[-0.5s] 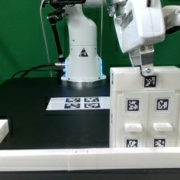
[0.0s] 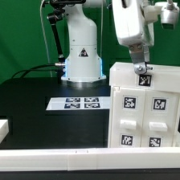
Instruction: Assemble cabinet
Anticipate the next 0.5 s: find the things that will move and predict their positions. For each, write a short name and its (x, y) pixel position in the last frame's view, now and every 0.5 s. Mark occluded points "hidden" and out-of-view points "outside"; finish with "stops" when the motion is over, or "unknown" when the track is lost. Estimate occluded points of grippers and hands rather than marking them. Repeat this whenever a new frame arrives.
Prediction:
white cabinet with two doors: (145, 110) (139, 110)

